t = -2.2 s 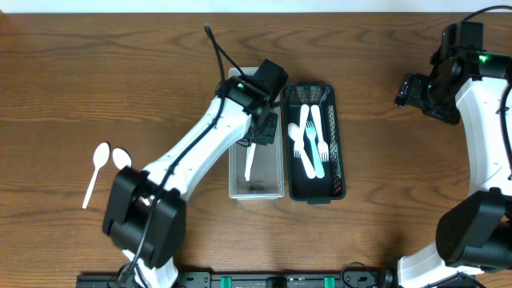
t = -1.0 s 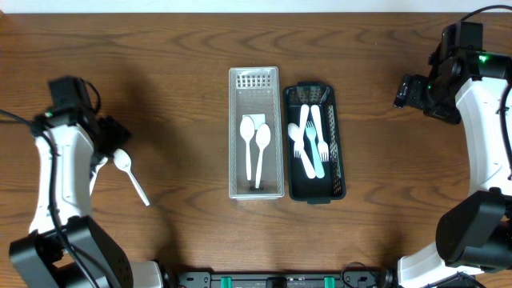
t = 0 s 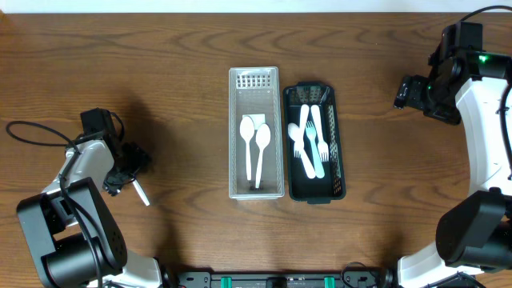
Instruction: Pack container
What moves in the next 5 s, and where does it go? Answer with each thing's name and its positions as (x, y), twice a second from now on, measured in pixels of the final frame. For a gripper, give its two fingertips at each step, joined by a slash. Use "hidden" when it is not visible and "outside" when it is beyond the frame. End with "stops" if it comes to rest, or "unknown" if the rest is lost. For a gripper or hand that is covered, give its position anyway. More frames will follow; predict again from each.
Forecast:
white plastic spoon: (130, 176) (133, 175) (143, 159) (207, 149) (252, 158) (253, 164) stops
robot's left gripper: (121, 183)/(143, 163) (130, 175)/(135, 171) (134, 170)/(134, 169) (212, 131)/(213, 131) (251, 151)/(260, 153) (177, 100)/(204, 102) (67, 129)/(101, 119) (83, 146)/(113, 142) (85, 164)/(114, 159) (94, 163)/(107, 161) (96, 163)/(104, 161)

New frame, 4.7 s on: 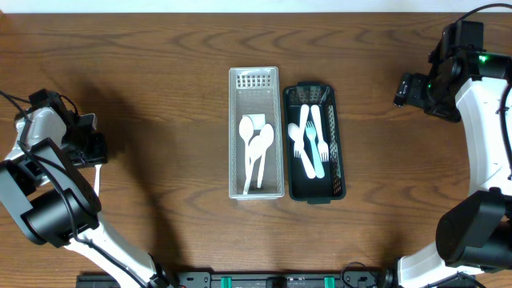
white plastic spoon: (98, 170) (98, 170) (98, 168) (121, 157) (192, 137) (249, 135) (249, 144) (249, 149) stops
robot's left gripper: (96, 163)/(104, 161) (96, 163)/(104, 161) (96, 164)/(104, 162) (106, 139)/(115, 138) (196, 114)/(205, 116) (252, 113)/(261, 114) (248, 129)/(257, 129) (245, 134)/(260, 134) (239, 126)/(255, 128) (128, 92)/(170, 82) (115, 99)/(159, 90)
robot's right gripper: (399, 99)/(435, 110) (399, 99)/(435, 111) (399, 99)/(435, 111) (399, 98)/(435, 110) (399, 98)/(435, 110) (398, 101)/(434, 113) (398, 101)/(434, 113) (398, 100)/(435, 112) (398, 96)/(434, 107) (353, 46)/(394, 46) (371, 57)/(415, 60)

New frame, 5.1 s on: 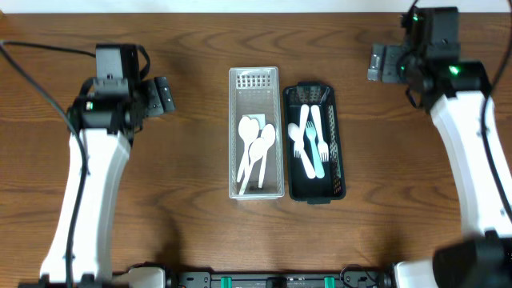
robot's left gripper: (116, 101)/(160, 92) (136, 138)/(181, 137) (137, 149)/(184, 153) (137, 149)/(184, 153) (137, 149)/(184, 153) (138, 149)/(184, 154) (138, 149)/(184, 154) (138, 149)/(184, 154) (129, 164)/(176, 168) (128, 177)/(174, 179) (136, 160)/(180, 161)
robot's right gripper: (376, 57)/(420, 61) (392, 125)/(439, 131) (388, 186)/(433, 191) (387, 197)/(432, 202) (396, 201)/(443, 206) (386, 155)/(431, 157) (375, 160)/(418, 160) stops

